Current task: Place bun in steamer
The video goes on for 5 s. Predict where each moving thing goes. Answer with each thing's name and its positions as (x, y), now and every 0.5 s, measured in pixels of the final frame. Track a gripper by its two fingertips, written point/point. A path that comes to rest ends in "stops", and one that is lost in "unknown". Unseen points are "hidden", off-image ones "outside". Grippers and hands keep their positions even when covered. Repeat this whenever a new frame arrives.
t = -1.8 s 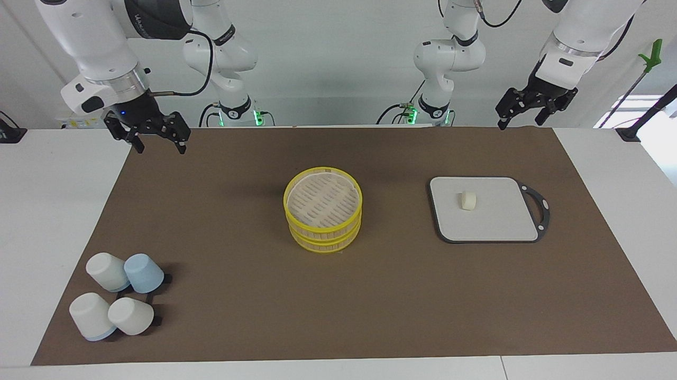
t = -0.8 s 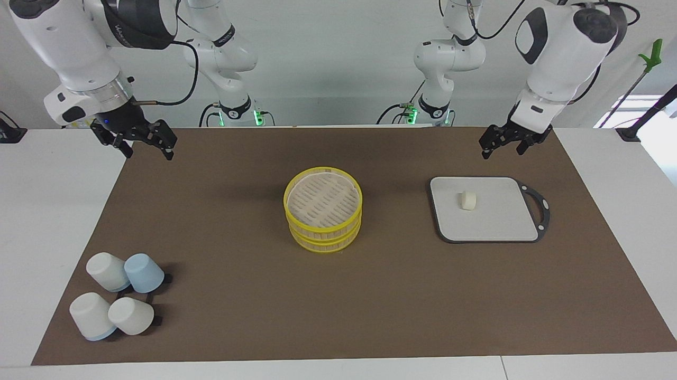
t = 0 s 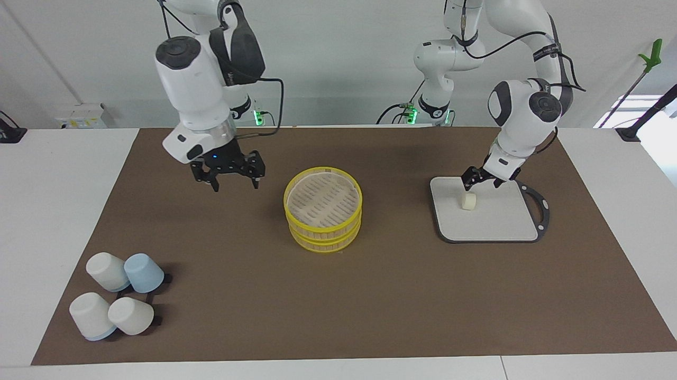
small white bun: (468, 199) (468, 199) (468, 199) (473, 191) (478, 182) (479, 180) (477, 180) (465, 179) (398, 177) (342, 193) (332, 213)
yellow-rimmed steamer lid: (323, 203) (323, 203) (323, 203) (323, 203) (323, 203) (323, 203) (323, 205) (298, 212) (210, 232) (149, 243) (143, 243)
robot's left gripper: (467, 189)/(494, 186) (461, 199)/(487, 196) (456, 205)/(476, 203) (466, 200)/(469, 199) (472, 184)/(475, 183) (472, 184)/(475, 183) (472, 184)/(474, 183) (455, 182)/(457, 181) (379, 171)/(381, 170) (325, 194)/(328, 193) (328, 217)/(330, 216)
robot's right gripper: (218, 190)/(254, 187) (290, 208)/(325, 211) (338, 210)/(369, 214) (354, 207)/(384, 210) (353, 209)/(381, 208) (358, 208)/(375, 207) (362, 207)/(365, 207) (333, 210)/(336, 210) (247, 221)/(251, 221) (188, 230)/(191, 229) (189, 227)/(193, 227)

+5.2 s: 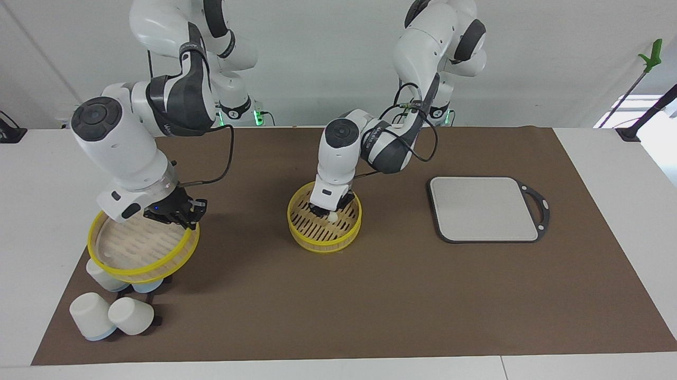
small white bun: (332, 215) (330, 210) (338, 202) (341, 199) (350, 210) (350, 210) (350, 210) hidden hidden hidden hidden
yellow-rimmed steamer lid: (143, 243) (146, 241) (149, 240) (154, 240) (157, 239) (201, 228) (273, 213) (322, 212) stops
robot's left gripper: (323, 218)/(325, 217) (317, 216)/(325, 214) (312, 213)/(338, 201) (312, 210)/(337, 198) (313, 210)/(339, 197) (381, 194)/(408, 179) (488, 158)/(521, 150) (500, 131)/(535, 125) (502, 134)/(535, 130) stops
robot's right gripper: (190, 227)/(194, 227) (191, 227)/(194, 227) (195, 227)/(198, 226) (200, 226)/(203, 226) (200, 227)/(203, 227) (248, 221)/(252, 221) (328, 214)/(331, 214) (359, 218)/(362, 218) stops

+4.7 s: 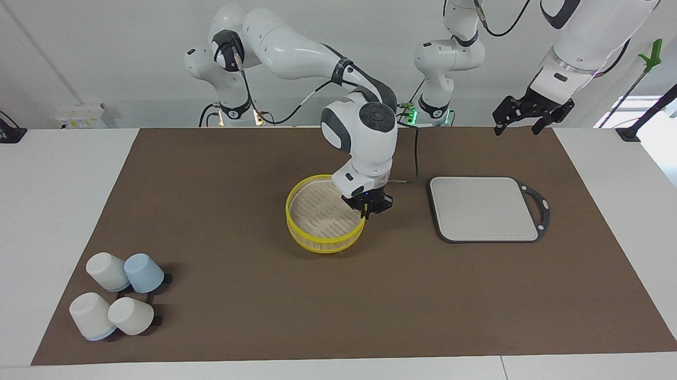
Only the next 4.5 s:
robot's right gripper: (363, 217)/(366, 218) (362, 215)/(365, 216) (363, 213)/(366, 214) (360, 212)/(363, 213) (360, 211)/(363, 211) (357, 210)/(364, 211) (333, 203)/(364, 209) (233, 204)/(272, 203) (157, 178)/(196, 175) (132, 171)/(170, 171)

